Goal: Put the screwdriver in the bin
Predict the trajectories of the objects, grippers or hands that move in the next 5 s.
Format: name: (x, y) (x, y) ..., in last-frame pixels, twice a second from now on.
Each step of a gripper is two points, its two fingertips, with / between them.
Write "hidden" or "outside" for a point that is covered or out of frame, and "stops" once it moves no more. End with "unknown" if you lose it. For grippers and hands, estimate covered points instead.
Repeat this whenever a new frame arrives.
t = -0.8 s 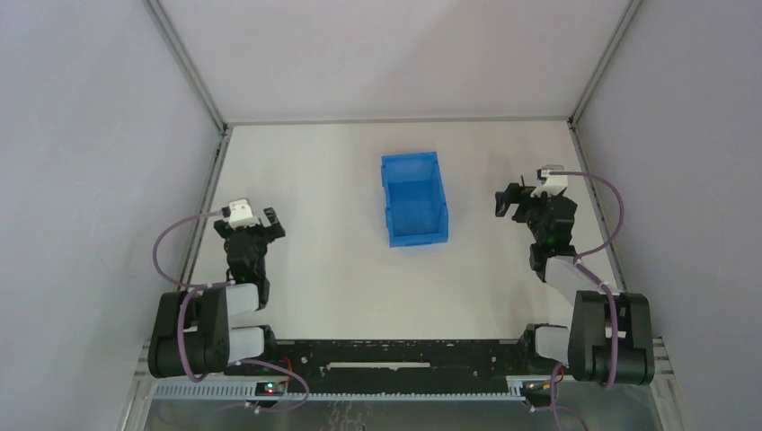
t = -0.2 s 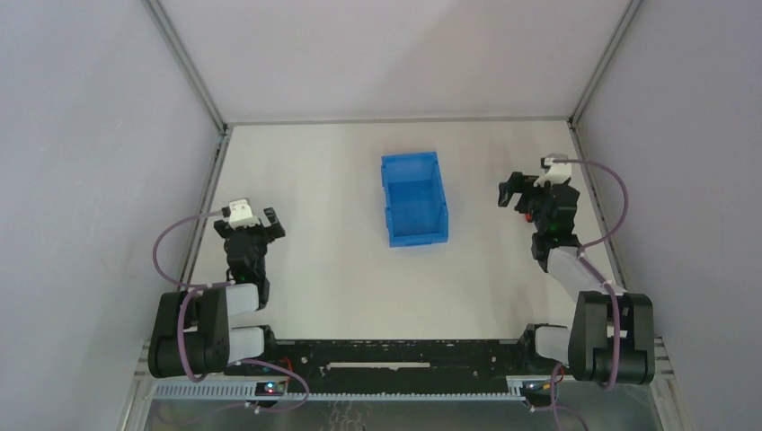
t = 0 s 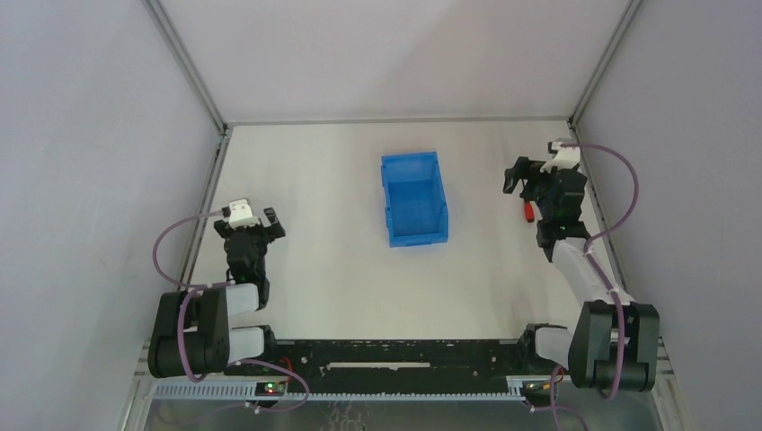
red-handled screwdriver: (526, 202) (526, 202) (526, 202) (526, 202) (526, 202) (526, 202) (526, 202) (527, 200) (530, 177) (517, 147) (465, 118)
right gripper: (506, 192)/(526, 199) (512, 178)/(541, 187) (517, 168)/(554, 177) (513, 183)/(549, 189) (510, 198)/(542, 204) (511, 208)/(538, 213) (516, 211)/(534, 213) (521, 210)/(532, 211) (524, 189)/(535, 190) (511, 161)/(522, 162) (461, 136)/(475, 138)

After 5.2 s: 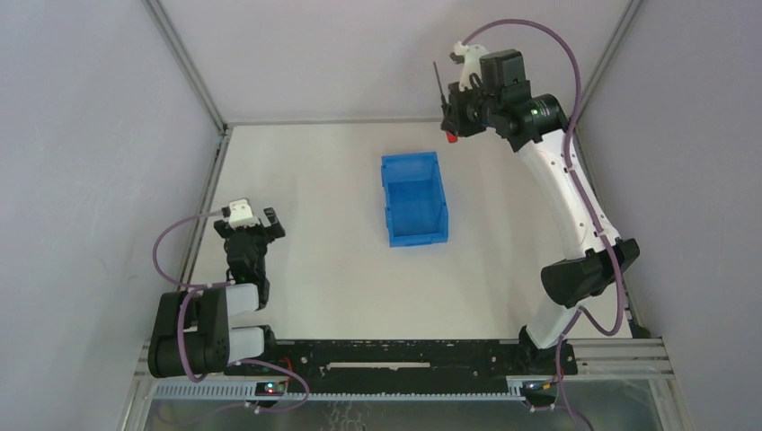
red-handled screwdriver: (446, 111) (411, 127) (412, 178) (415, 200) (413, 205) stops
right gripper: (444, 131)/(458, 133) (412, 148)/(425, 148) (412, 189)/(424, 185) (415, 209)/(427, 206) (413, 214)/(424, 211) (410, 214)/(427, 208) (406, 210)/(430, 203) (402, 178)/(425, 173) (449, 159)/(470, 158) (494, 155)/(516, 157) (510, 157)/(533, 161)

